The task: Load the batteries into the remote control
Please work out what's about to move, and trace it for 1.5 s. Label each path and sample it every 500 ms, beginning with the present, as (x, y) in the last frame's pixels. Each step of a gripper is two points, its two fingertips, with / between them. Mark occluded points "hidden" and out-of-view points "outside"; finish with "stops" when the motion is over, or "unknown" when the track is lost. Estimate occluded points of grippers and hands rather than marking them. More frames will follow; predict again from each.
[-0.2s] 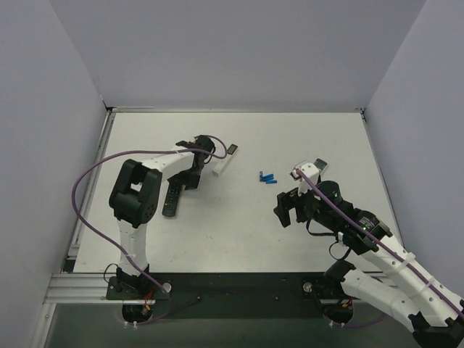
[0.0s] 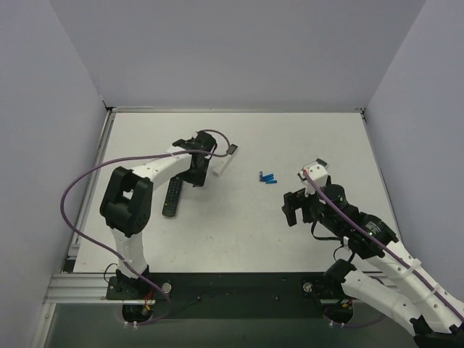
robot's left gripper: (174, 180)/(193, 185) (138, 167)/(162, 162) (119, 194)/(142, 186) (106, 197)/(128, 186)
robot's right gripper: (284, 207)/(306, 196) (336, 190)/(368, 193) (347, 192)/(379, 200) (334, 195)/(366, 197)

